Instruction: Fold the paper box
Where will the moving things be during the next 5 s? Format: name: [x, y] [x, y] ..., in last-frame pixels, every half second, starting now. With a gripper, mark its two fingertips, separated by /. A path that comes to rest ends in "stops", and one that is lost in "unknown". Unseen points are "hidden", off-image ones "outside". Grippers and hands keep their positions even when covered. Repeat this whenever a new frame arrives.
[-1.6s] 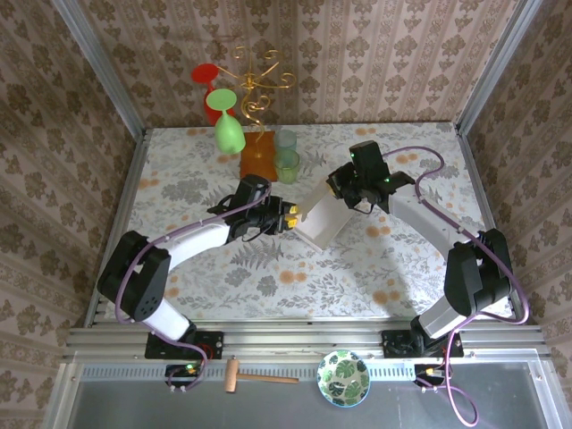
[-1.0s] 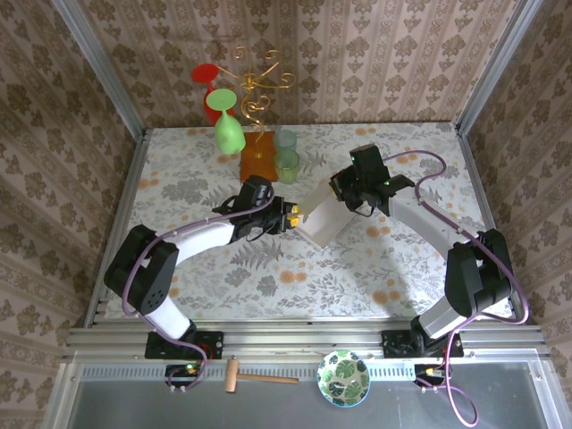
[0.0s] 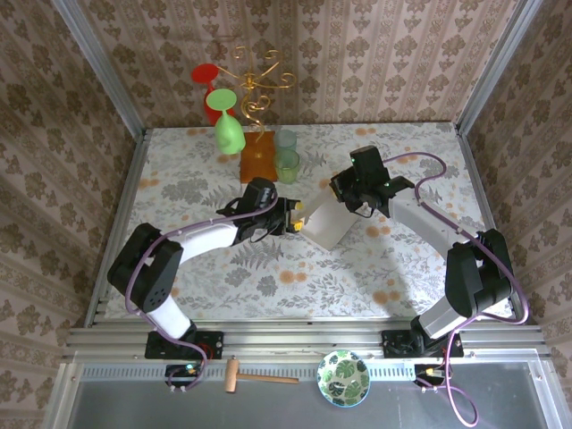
white cardboard box: [327, 218] [326, 219] [323, 219] [316, 215] [320, 215] [320, 218] [320, 220] [321, 220] [323, 217] [324, 215] [322, 220]
robot's left gripper: [301, 221]/[302, 209] [303, 226]/[304, 214] [300, 214]/[300, 213] [290, 204]/[290, 204] [292, 203]/[292, 203] [292, 206]/[292, 205] [293, 205]/[293, 204] stops
robot's right gripper: [331, 189]/[331, 189] [331, 191]/[331, 191] [332, 195]/[336, 202] [356, 168]/[368, 180] [351, 177]/[362, 185] [346, 179]/[355, 185] [348, 187]/[356, 194] [349, 190]/[355, 196] [351, 189]/[355, 194] [353, 187]/[355, 190] [354, 192]/[355, 192]

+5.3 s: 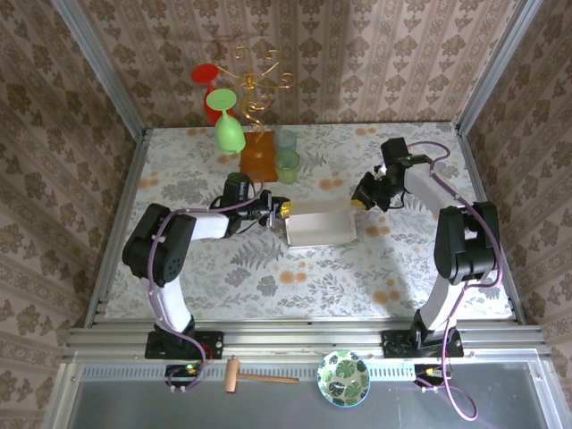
white cardboard box: [321, 223] [313, 229] [313, 231] [313, 233] [314, 235] [315, 236] [316, 237] [315, 239] stops
robot's left gripper: [295, 208]/[295, 206] [286, 219]/[288, 213] [278, 225]/[283, 216] [274, 226]/[280, 218] [278, 232]/[285, 225] [279, 235]/[284, 231] [280, 236]/[285, 232] [281, 236]/[284, 235] [281, 235]/[282, 234] [278, 237]/[281, 236] [272, 233]/[281, 229]
robot's right gripper: [352, 203]/[352, 203] [346, 213]/[346, 213] [347, 216]/[347, 216] [345, 218]/[345, 218] [346, 220]/[346, 220] [348, 227]/[348, 227] [348, 231]/[348, 231] [348, 234]/[349, 234] [347, 223]/[359, 225] [345, 239]/[356, 242] [345, 239]/[354, 241]

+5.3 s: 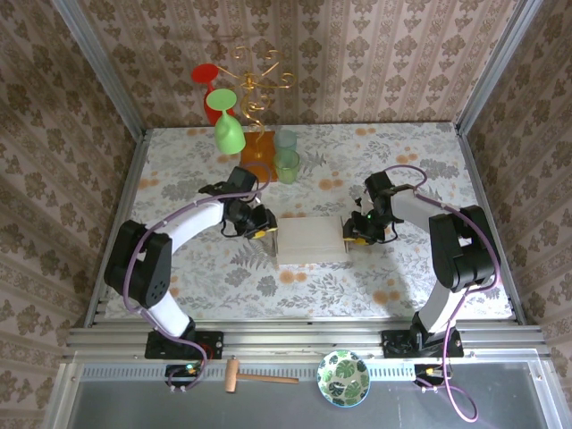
white cardboard box: [312, 240] [312, 238] [313, 236] [312, 236] [312, 235] [311, 238] [310, 237] [310, 234] [310, 230] [310, 219] [312, 210]
robot's left gripper: [265, 233]/[274, 229] [272, 244]/[282, 239] [279, 240]/[281, 239] [278, 240]/[278, 240] [278, 240]/[278, 240] [278, 240]/[278, 240] [277, 239]/[277, 239] [276, 239]/[276, 239] [272, 239]/[277, 235] [257, 192]/[267, 186] [244, 213]/[253, 197]
robot's right gripper: [345, 239]/[354, 241] [346, 239]/[353, 241] [345, 235]/[355, 239] [340, 220]/[351, 225] [342, 223]/[353, 230] [330, 225]/[341, 232] [333, 229]/[346, 236] [323, 230]/[333, 238] [316, 229]/[322, 235] [320, 213]/[323, 220] [326, 201]/[328, 211]

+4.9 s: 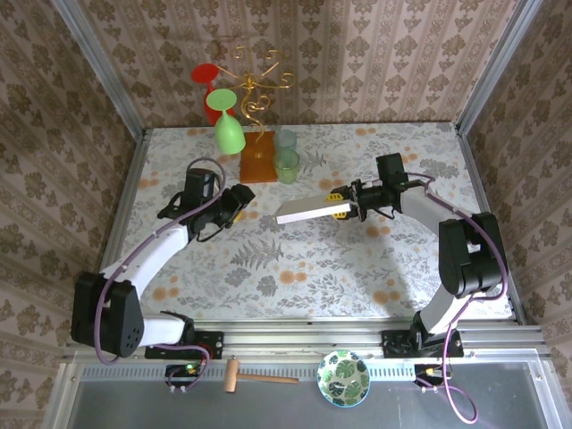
white cardboard box: [312, 209] [311, 212] [309, 214] [311, 216] [292, 214] [274, 220] [270, 224] stops
robot's left gripper: [242, 211]/[253, 197] [266, 224]/[268, 204] [286, 222]/[285, 204] [285, 222]/[284, 214] [265, 224]/[264, 215] [245, 242]/[243, 234] stops
robot's right gripper: [325, 201]/[328, 211] [325, 202]/[327, 212] [322, 208]/[324, 217] [321, 206]/[325, 223] [333, 187]/[342, 212] [326, 201]/[337, 202] [312, 203]/[321, 199] [306, 206]/[315, 202] [304, 205]/[312, 201] stops

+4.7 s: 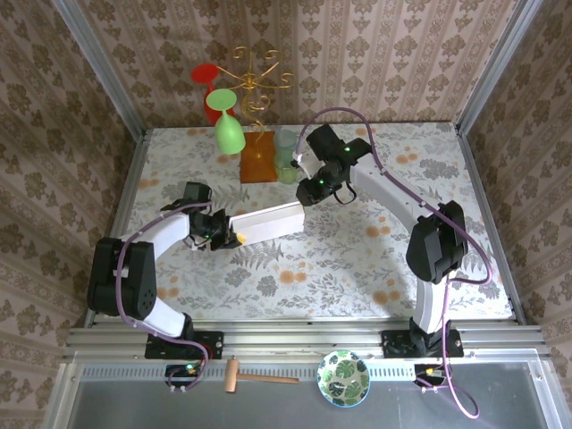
robot's left gripper: [243, 240]/[241, 232] [242, 240]/[241, 232] [242, 239]/[241, 231] [242, 238]/[241, 230] [242, 238]/[241, 230] [242, 237]/[241, 230] [242, 237]/[241, 230] [242, 237]/[241, 229] [242, 236]/[241, 229] [241, 240]/[239, 225] [229, 237]/[225, 218]
robot's right gripper: [302, 201]/[308, 197] [303, 205]/[309, 201] [304, 209]/[312, 203] [305, 206]/[309, 203] [305, 204]/[306, 204] [304, 204]/[304, 204] [303, 204]/[303, 204] [303, 204]/[303, 204] [302, 204]/[302, 204] [299, 202]/[299, 202] [296, 199]/[296, 199]

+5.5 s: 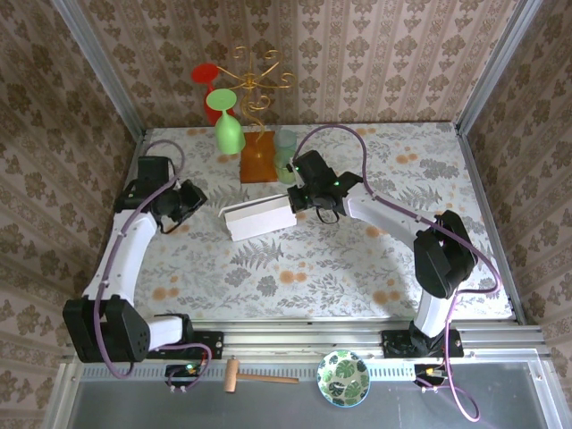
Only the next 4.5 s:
robot's left gripper: [201, 202]/[204, 200] [216, 210]/[226, 211] [217, 213]/[225, 215] [222, 214]/[226, 214] [223, 212]/[224, 212] [227, 217]/[227, 217] [231, 220]/[231, 220] stops

